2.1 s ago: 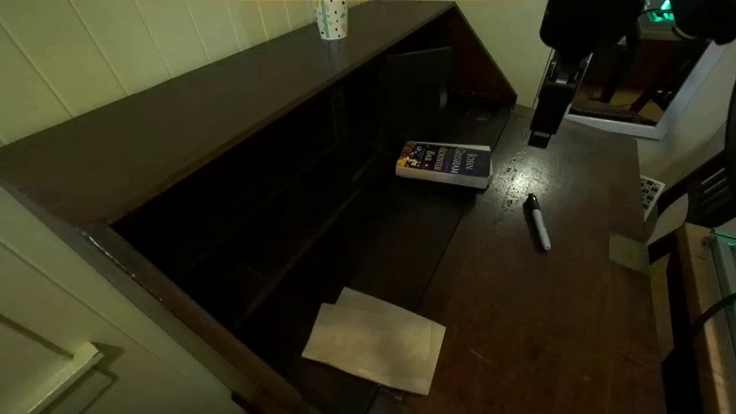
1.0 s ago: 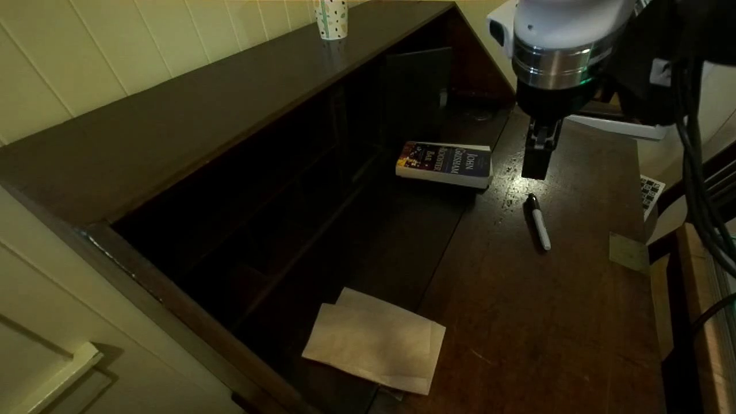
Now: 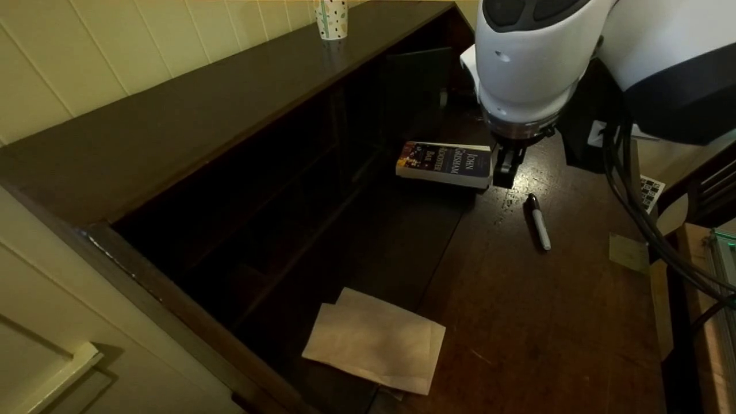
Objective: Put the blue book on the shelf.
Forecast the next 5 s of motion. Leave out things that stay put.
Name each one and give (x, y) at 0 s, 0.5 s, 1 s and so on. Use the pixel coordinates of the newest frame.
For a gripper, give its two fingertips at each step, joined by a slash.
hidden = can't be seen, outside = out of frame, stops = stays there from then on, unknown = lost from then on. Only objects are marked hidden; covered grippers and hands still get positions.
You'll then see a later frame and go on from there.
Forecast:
gripper: (521, 123)/(505, 172) (532, 139)/(517, 187) (517, 144)/(503, 189) (501, 147)/(489, 191) (495, 154)/(485, 196) (489, 149)/(480, 191) (482, 148)/(475, 189) (477, 144)/(471, 184) (475, 147)/(470, 181) (475, 161)/(473, 175) (472, 160)/(471, 173)

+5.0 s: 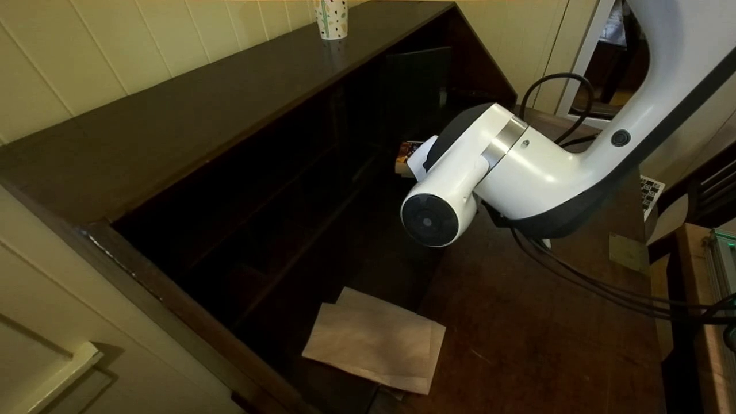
blue paperback book: (443, 162) (431, 155) (419, 148) (410, 140) (403, 132) (397, 128) (396, 127) (395, 126) (390, 123) (378, 124) (374, 126)
gripper: (472, 160)/(471, 173) (456, 156)/(454, 169) (448, 148)/(445, 161) (438, 142)/(434, 155) (432, 142)/(427, 153) (426, 141)/(421, 150) (426, 138)/(421, 147) (426, 137)/(421, 146) (419, 132)/(414, 140) (403, 131)/(398, 139) (398, 135)/(393, 143)

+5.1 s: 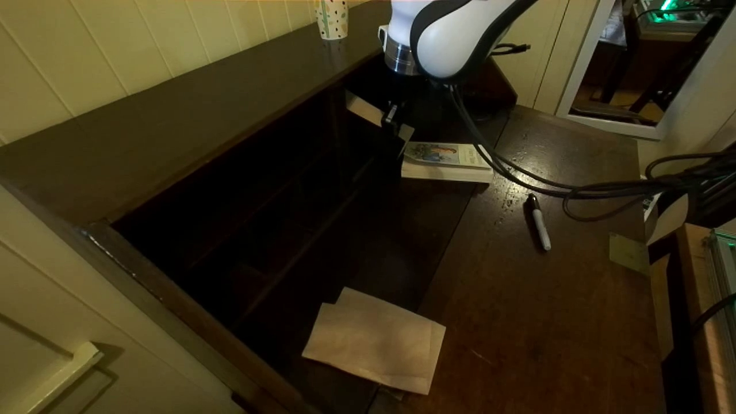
blue paperback book: (373, 127) (369, 125) (365, 125) (360, 127) (355, 130) (357, 129) (359, 128) (361, 126) (362, 126) (365, 126) (368, 127)
gripper: (398, 134)/(393, 141) (393, 133)/(388, 140) (389, 135)/(383, 141) (378, 134)/(373, 140) (376, 135)/(370, 141) (379, 133)/(373, 139) (382, 130)/(377, 135) (383, 129)/(378, 135) (384, 129)/(378, 134) (388, 130)/(382, 135) (391, 131)/(385, 135)

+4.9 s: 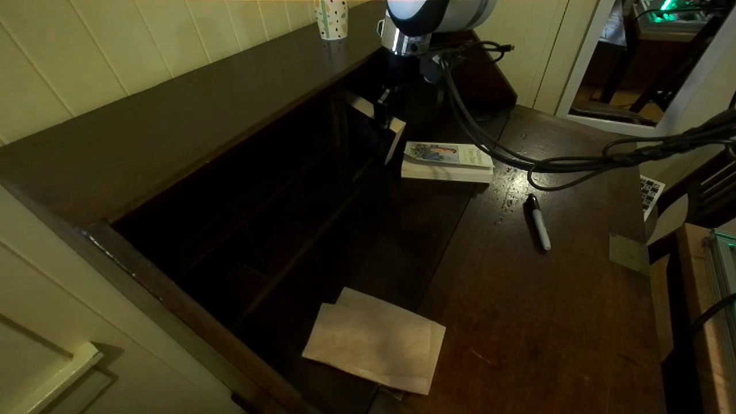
gripper: (391, 131)/(385, 135) (390, 130)/(383, 135) (393, 127)/(377, 139) (398, 119)/(378, 135) (408, 103)/(386, 121) (419, 110)/(397, 129) (418, 125)/(405, 137) (402, 134)/(401, 135) stops

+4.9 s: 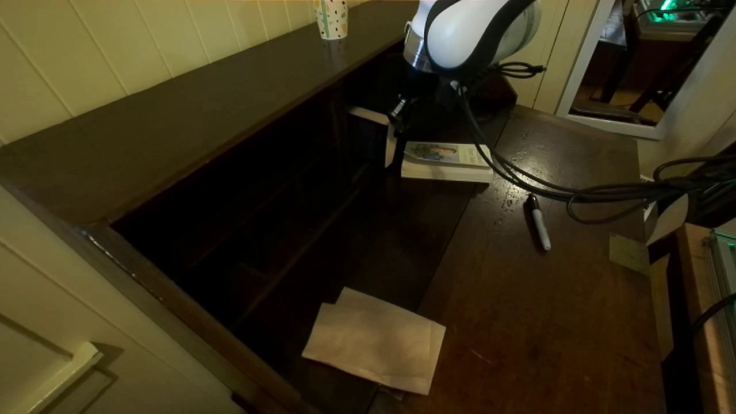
blue paperback book: (370, 135) (368, 133) (363, 132) (360, 132) (357, 131) stops
gripper: (400, 136)/(400, 136) (398, 133)/(397, 133) (392, 133)/(392, 133) (388, 133)/(388, 133) (384, 133)/(384, 134) (380, 132)/(380, 133) (377, 133)/(377, 133) (376, 133)/(376, 133) (375, 133)/(375, 133) (384, 133)/(383, 133) (405, 136)/(405, 136)

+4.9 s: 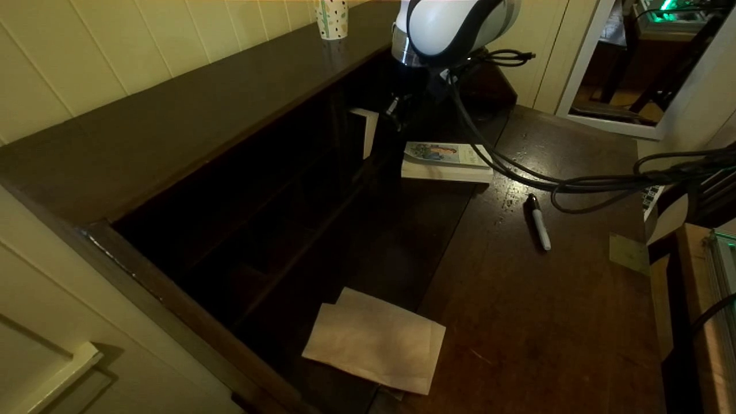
cream illustrated paperback book: (447, 164) (447, 164) (447, 164) (444, 170) (434, 184) (421, 201) (411, 215) (407, 222) stops
gripper: (399, 136)/(399, 136) (423, 140)/(423, 140) (437, 156)/(437, 156) (435, 169)/(435, 169) (424, 184)/(423, 184) (409, 202)/(409, 202) (399, 217)/(399, 218) (394, 225)/(394, 225) (393, 225)/(393, 225) (389, 210)/(389, 210) (388, 166)/(388, 166)

